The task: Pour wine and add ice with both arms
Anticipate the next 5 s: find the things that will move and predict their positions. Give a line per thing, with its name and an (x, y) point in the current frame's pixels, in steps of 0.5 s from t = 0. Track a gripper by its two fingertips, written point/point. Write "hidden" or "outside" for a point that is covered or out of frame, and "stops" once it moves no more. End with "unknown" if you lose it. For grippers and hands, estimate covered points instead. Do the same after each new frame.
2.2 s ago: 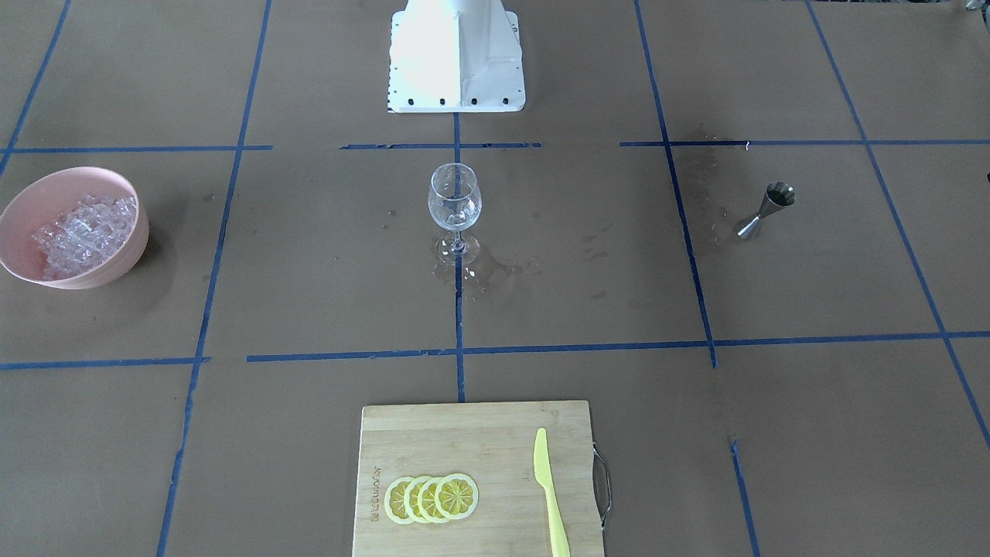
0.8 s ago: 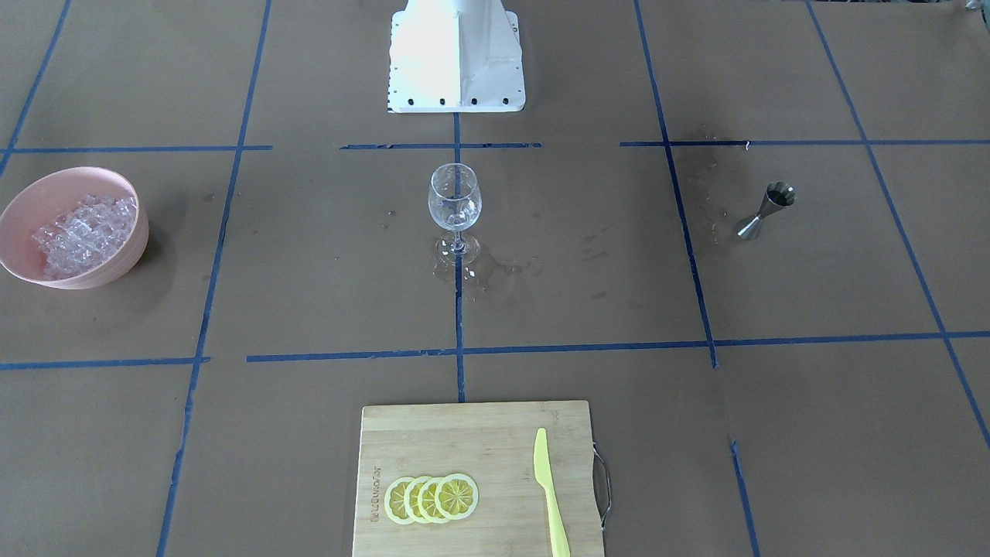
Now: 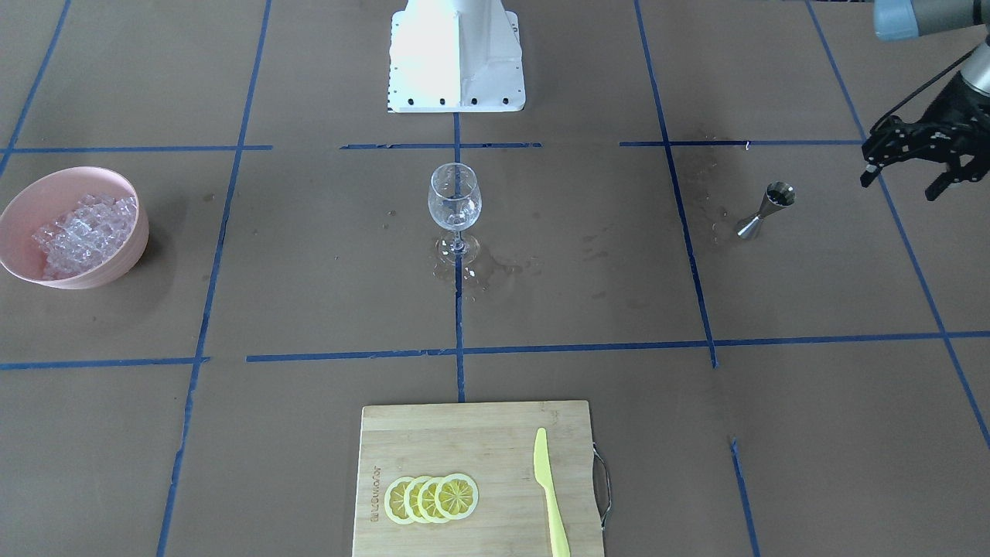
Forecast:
robot's left gripper: (938, 201)/(877, 187) (865, 154)/(807, 146) (760, 130)/(712, 133) (731, 129)/(690, 138) (749, 151)/(709, 162) (764, 172)/(721, 182) (771, 186)/(732, 196) (786, 198)/(748, 208) (780, 210)/(741, 219) (786, 218)/(749, 228) (784, 222)/(752, 232)

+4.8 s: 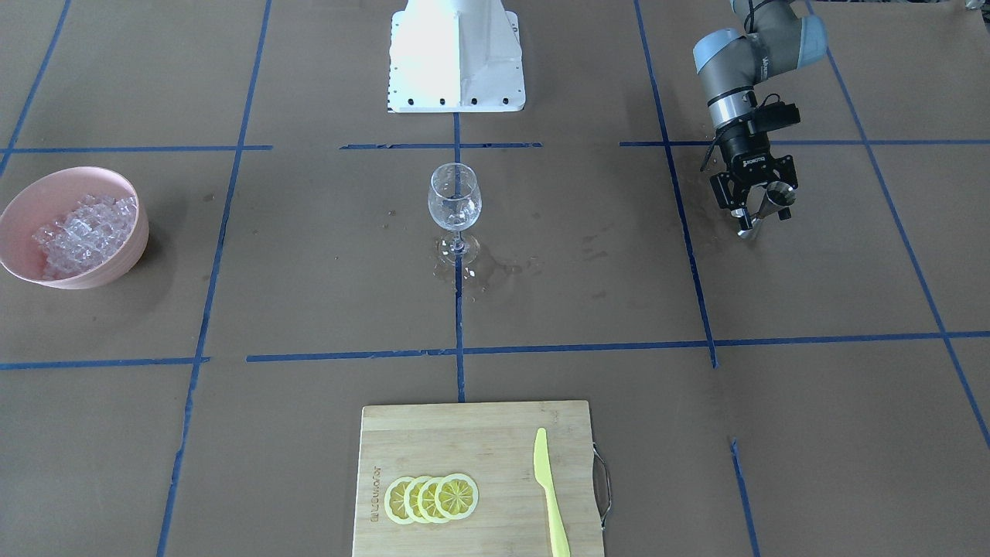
steel jigger: (766, 209) (764, 207) (757, 204) (688, 181) (619, 159) (570, 153) (533, 158) (509, 165) (501, 174) stops
robot's left gripper: (785, 221)/(750, 231) (778, 226)/(759, 232) (765, 226)/(755, 228) (731, 213)/(719, 213) (621, 187)/(607, 185) (574, 173)/(560, 173) (534, 180)/(522, 180) (515, 189)/(504, 189) (509, 199)/(501, 200) (508, 205)/(503, 207) (509, 209)/(507, 210)

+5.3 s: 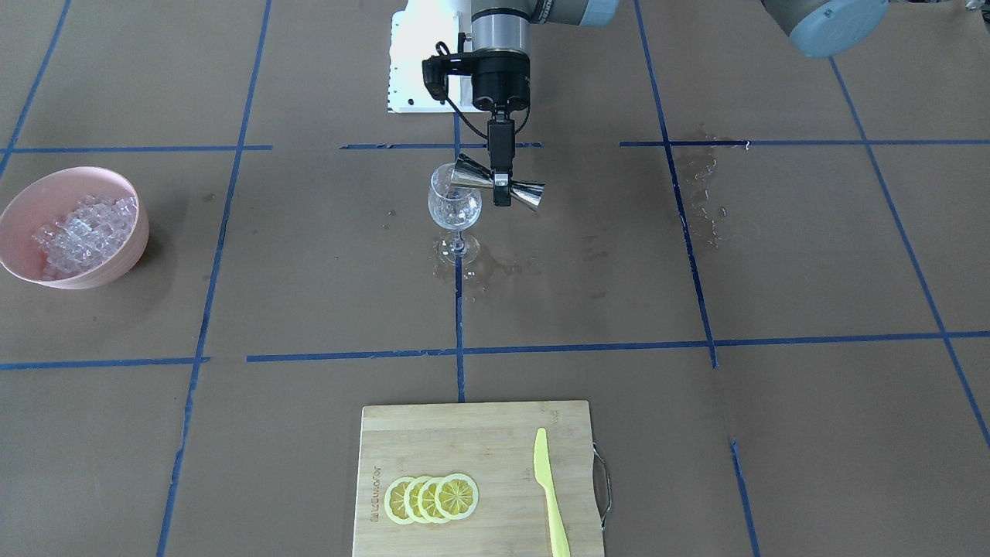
steel jigger: (497, 183) (495, 181) (519, 187) (595, 190) (683, 192) (750, 195) (776, 201) (789, 206) (792, 207) (772, 202) (757, 200)
robot's left gripper: (503, 207)/(503, 208) (501, 206)/(503, 207) (526, 212)/(523, 213) (609, 220)/(602, 221) (699, 218)/(690, 219) (758, 218)/(746, 218) (782, 224)/(768, 224) (797, 234)/(783, 234) (796, 234)/(783, 234) (766, 226)/(754, 225) (752, 224)/(741, 222)

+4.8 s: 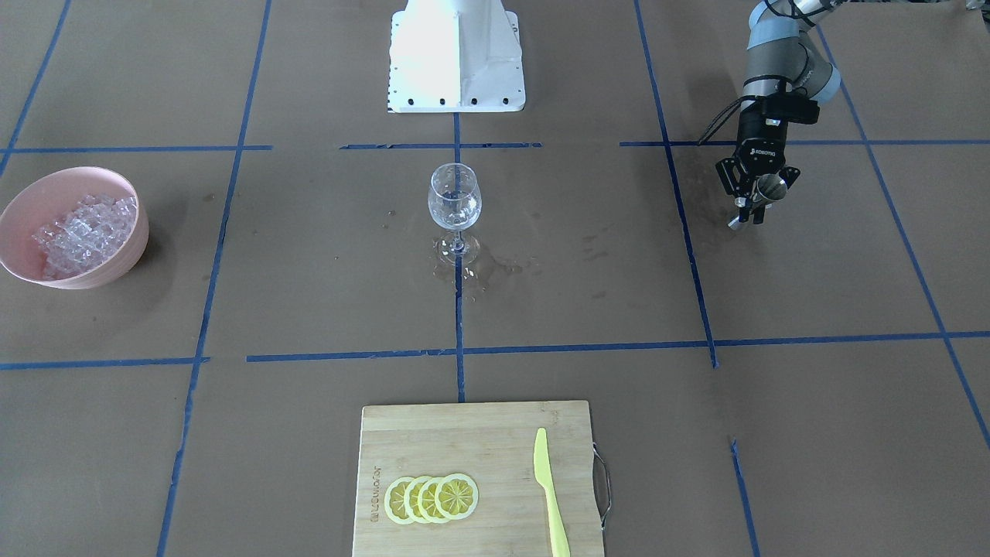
robot's left gripper: (757, 224)/(746, 222) (747, 225)/(735, 223) (744, 225)/(732, 223) (749, 224)/(724, 220) (753, 217)/(713, 210) (768, 205)/(719, 193) (815, 182)/(765, 166) (926, 195)/(866, 179) outside/(943, 218) outside/(968, 209) outside/(970, 197)
robot's right gripper: outside outside outside outside outside outside outside outside outside (6, 189)/outside (84, 202)/(24, 208)

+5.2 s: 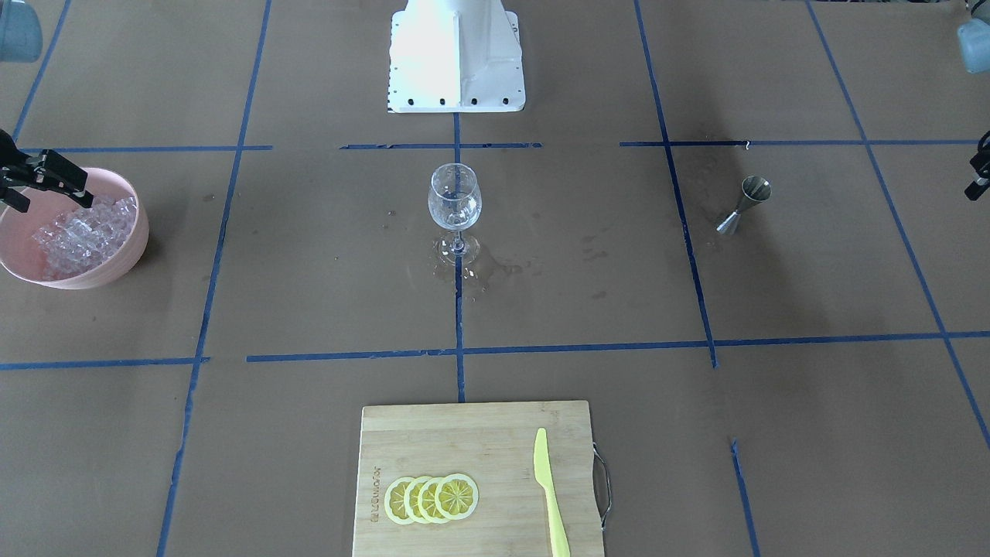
clear ice cube: (80, 227) (80, 227) (80, 227) (80, 227) (80, 227) (85, 210) (232, 186) (412, 158) (443, 176) (452, 202) (455, 211)
robot's left gripper: outside/(971, 196) outside/(971, 192) outside/(971, 189) outside/(971, 182) stops
robot's right gripper: (91, 207)/(35, 210) (81, 223)/(31, 216) (91, 227)/(48, 219) (98, 230)/(57, 223) (88, 230)/(75, 228) (90, 210)/(77, 209) (209, 191)/(197, 192) (423, 155)/(411, 155) (485, 150)/(472, 150) (472, 165)/(457, 164) (470, 167)/(422, 163)

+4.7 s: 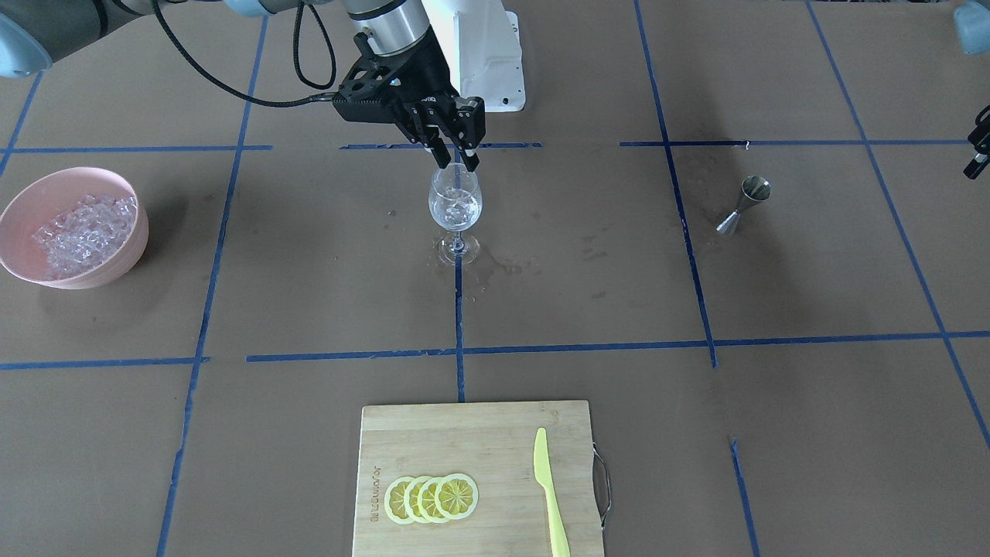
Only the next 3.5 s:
robot's left gripper: outside/(970, 176) outside/(971, 177) outside/(971, 180) outside/(971, 182) outside/(968, 185) outside outside outside
robot's right gripper: (471, 167)/(453, 166) (442, 169)/(392, 164) (269, 204)/(213, 199) (26, 225)/outside outside outside outside outside

